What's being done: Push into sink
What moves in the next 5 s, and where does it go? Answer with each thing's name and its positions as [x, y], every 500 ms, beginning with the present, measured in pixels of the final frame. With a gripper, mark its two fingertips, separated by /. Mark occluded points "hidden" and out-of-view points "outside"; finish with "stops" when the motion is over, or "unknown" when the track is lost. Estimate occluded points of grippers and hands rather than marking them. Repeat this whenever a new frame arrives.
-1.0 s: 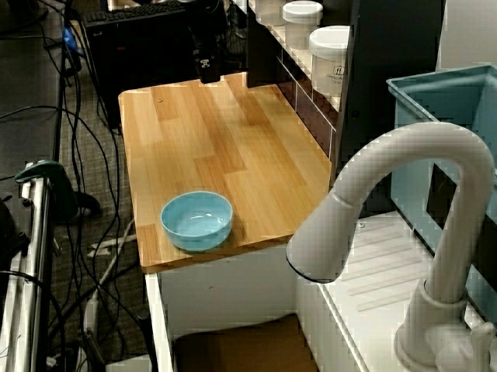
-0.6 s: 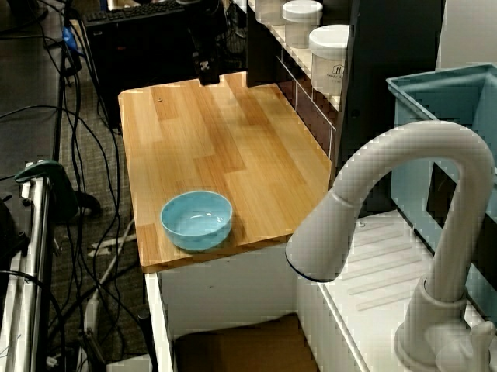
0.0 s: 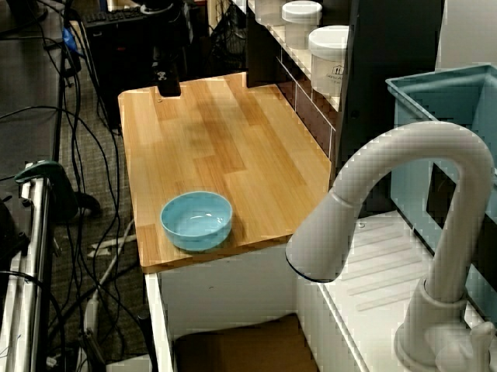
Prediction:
light blue bowl: [196, 220] [196, 220] [196, 220] [196, 220] [196, 220] [196, 220] [196, 220] [196, 220] [198, 220] [206, 221] [225, 231]
black robot gripper: [170, 95]/[179, 74] [166, 121]/[173, 96] [174, 128]/[182, 102] [174, 143]/[185, 117] [174, 158]/[188, 131] [170, 169]/[189, 142] [155, 180]/[185, 156] [152, 201]/[183, 175] [158, 214]/[190, 186] [165, 224]/[197, 195] [181, 235]/[211, 206]

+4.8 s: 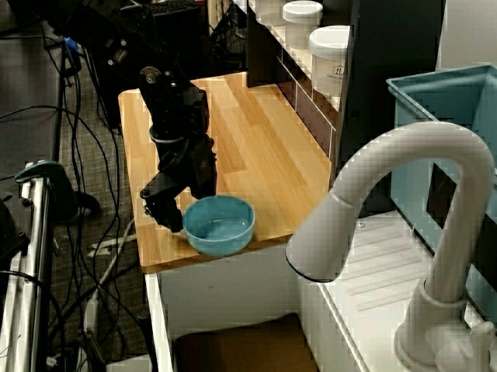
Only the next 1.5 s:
light blue bowl: [219, 225] [233, 240] [272, 326] [289, 368]
black robot gripper: [177, 231]/[207, 202] [187, 242]/[218, 212] [186, 254]/[220, 226] [188, 253]/[222, 225]

